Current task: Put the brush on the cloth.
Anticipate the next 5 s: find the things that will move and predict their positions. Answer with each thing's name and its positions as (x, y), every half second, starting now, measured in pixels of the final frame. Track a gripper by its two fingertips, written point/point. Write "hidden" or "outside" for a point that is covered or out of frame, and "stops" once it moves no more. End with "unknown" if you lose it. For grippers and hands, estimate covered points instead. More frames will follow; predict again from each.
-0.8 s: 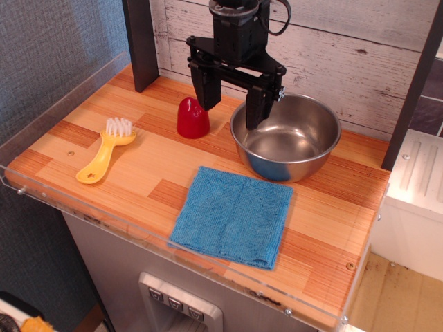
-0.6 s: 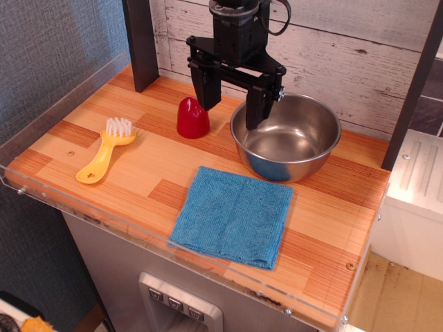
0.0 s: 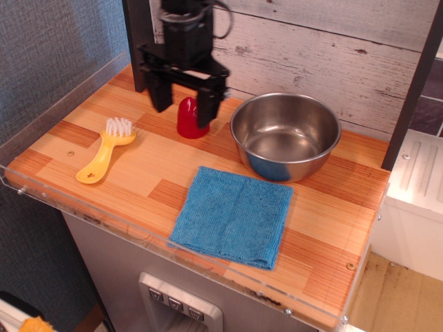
yellow brush with white bristles: (107, 149) (106, 149) (104, 149) (101, 148) (100, 151) (99, 151) (118, 141) (174, 151) (207, 174) (224, 196) (239, 203)
black robot gripper: (163, 109)/(204, 125) (111, 114)/(147, 131) (106, 122)/(139, 140) (100, 124)/(134, 142) (96, 133)/(126, 147) (93, 135)/(121, 147) (110, 125)/(138, 137) (162, 134)/(193, 148) (195, 156)/(226, 171) (202, 160)/(239, 176) (181, 127)/(224, 143)

